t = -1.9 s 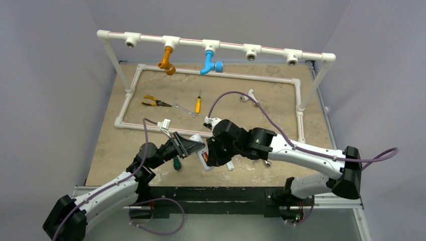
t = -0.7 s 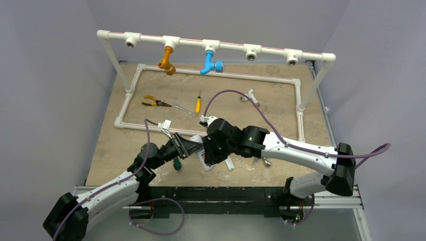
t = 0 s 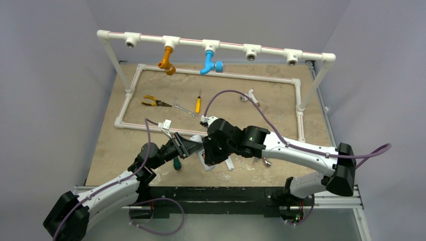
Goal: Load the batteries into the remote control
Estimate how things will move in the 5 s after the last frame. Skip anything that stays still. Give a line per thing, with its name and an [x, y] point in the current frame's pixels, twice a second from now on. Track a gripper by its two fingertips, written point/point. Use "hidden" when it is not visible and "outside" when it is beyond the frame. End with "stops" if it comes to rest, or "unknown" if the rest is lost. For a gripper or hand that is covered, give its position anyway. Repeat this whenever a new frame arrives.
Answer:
robot's right gripper: [206, 161]/[209, 159] [207, 159]/[211, 157] [208, 156]/[212, 147] [211, 182]/[204, 163] [209, 180]/[202, 167] [213, 175]/[207, 163] [211, 177]/[205, 165] [210, 176]/[205, 166] [209, 175]/[204, 165] [207, 172]/[203, 163] [206, 170]/[204, 164]

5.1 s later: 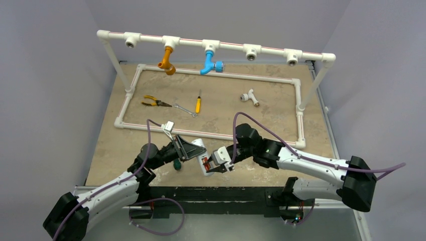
robot's right gripper: [206, 171]/[203, 164] [204, 169]/[202, 166] [203, 167]/[202, 164] [201, 163]/[200, 161] [201, 161]/[199, 159] [209, 155]/[209, 140] [210, 145]/[218, 140] [208, 152]/[214, 151] [206, 158]/[209, 157] [206, 158]/[208, 157] [208, 156]/[211, 154]

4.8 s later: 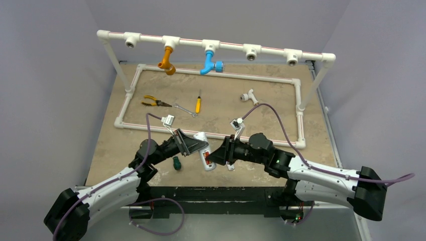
robot's left gripper: [207, 143]/[208, 143] [207, 143]/[207, 142] [206, 145]/[207, 145] [203, 147]/[204, 147] [201, 149]/[201, 148] [200, 149]/[201, 148] [200, 149]/[201, 148] [200, 149]/[201, 148] [200, 146]/[201, 145] stops
robot's right gripper: [207, 157]/[210, 155] [208, 155]/[210, 154] [210, 153]/[217, 149] [230, 153]/[242, 150] [229, 165]/[239, 161] [228, 166]/[236, 163] [227, 167]/[233, 165] [229, 167]/[233, 165] [227, 160]/[233, 157] [224, 176]/[231, 166] [224, 178]/[231, 168]

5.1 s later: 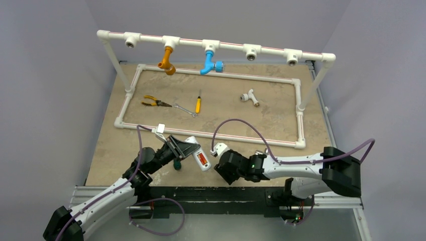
robot's right gripper: [224, 176]/[232, 167] [223, 171]/[230, 165] [221, 174]/[227, 169] [223, 174]/[227, 169] [225, 173]/[229, 170] [225, 173]/[232, 167] [224, 175]/[232, 169] [224, 175]/[231, 169] [224, 175]/[228, 172] [231, 175]/[235, 172] [228, 166]/[232, 163]

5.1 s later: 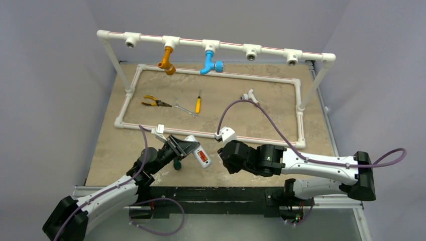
white battery cover: [222, 160] [214, 156] [205, 157] [202, 157] [201, 156] [201, 156] hidden hidden hidden [203, 156] [202, 157]
robot's right gripper: [225, 163]/[229, 160] [214, 158]/[218, 154] [207, 161]/[211, 157] [204, 161]/[208, 157] [204, 160]/[208, 156] [204, 159]/[208, 155] [203, 159]/[207, 155] [200, 160]/[208, 153] [196, 157]/[207, 149] [206, 157]/[218, 151] [203, 157]/[213, 152]

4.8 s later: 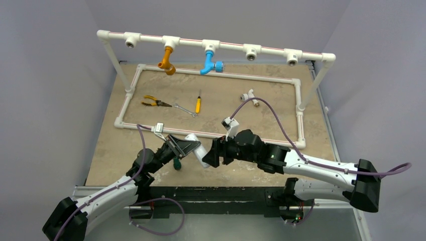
robot's right gripper: [203, 159]/[214, 153] [203, 157]/[212, 154] [204, 157]/[208, 155] [206, 156]/[207, 155] [207, 157]/[215, 153] [204, 156]/[208, 153] [201, 157]/[204, 155] [198, 158]/[199, 157] [201, 160]/[202, 159] stops

